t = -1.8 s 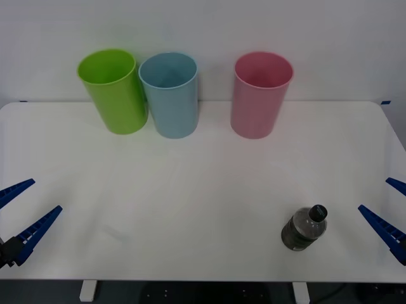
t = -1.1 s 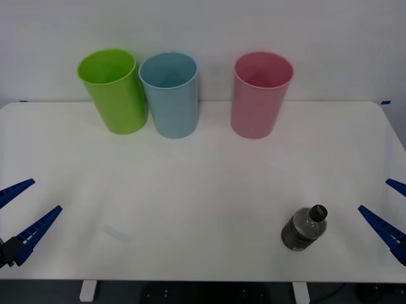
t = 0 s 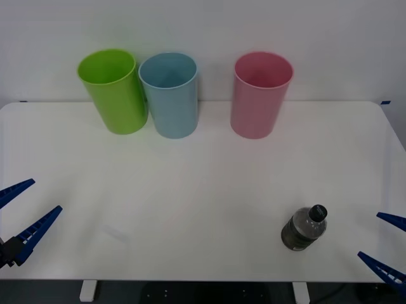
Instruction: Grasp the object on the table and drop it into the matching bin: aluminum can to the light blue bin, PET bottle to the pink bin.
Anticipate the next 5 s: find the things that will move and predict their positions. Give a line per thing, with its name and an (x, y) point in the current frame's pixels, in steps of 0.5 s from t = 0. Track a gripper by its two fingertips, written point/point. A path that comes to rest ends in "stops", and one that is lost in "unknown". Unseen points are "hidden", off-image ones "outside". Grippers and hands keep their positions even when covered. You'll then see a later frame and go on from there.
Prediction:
PET bottle with black cap: (304, 229) (304, 229) (304, 229) (304, 229) (304, 229) (304, 229) (304, 229) (304, 229) (306, 226) (310, 216) (323, 191)
robot's right gripper: (363, 252)/(379, 216) (352, 262)/(369, 223) (336, 264)/(353, 226) (315, 256)/(334, 221) (299, 250)/(319, 217) (286, 244)/(307, 212) (281, 242)/(302, 211) (286, 234)/(298, 216) (291, 227)/(295, 220) (294, 216)/(300, 210) (305, 190)/(311, 185)

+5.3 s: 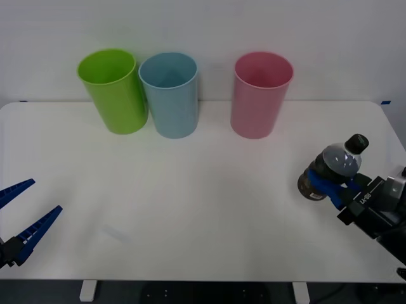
PET bottle with black cap: (332, 168) (344, 128) (348, 82) (333, 49) (308, 25) (288, 21) (280, 20) (276, 20) (269, 53) (262, 95) (260, 103)
robot's right gripper: (313, 167)/(319, 162) (322, 128)/(328, 124) (329, 83)/(335, 80) (309, 50)/(315, 47) (290, 27)/(296, 25) (272, 24)/(279, 22) (262, 22)/(269, 21) (261, 23)/(270, 20) (247, 27)/(278, 18) (255, 35)/(285, 24) (270, 57)/(300, 42)

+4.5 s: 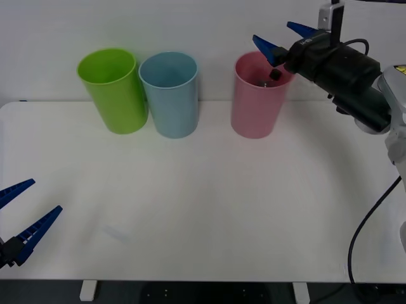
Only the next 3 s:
PET bottle with black cap: (262, 98) (259, 103) (257, 107) stops
robot's right gripper: (256, 36)/(286, 24) (271, 59)/(301, 43) (297, 97)/(323, 75) (319, 137)/(341, 109) (329, 171)/(351, 139) (329, 202)/(351, 166) (332, 215)/(352, 179)

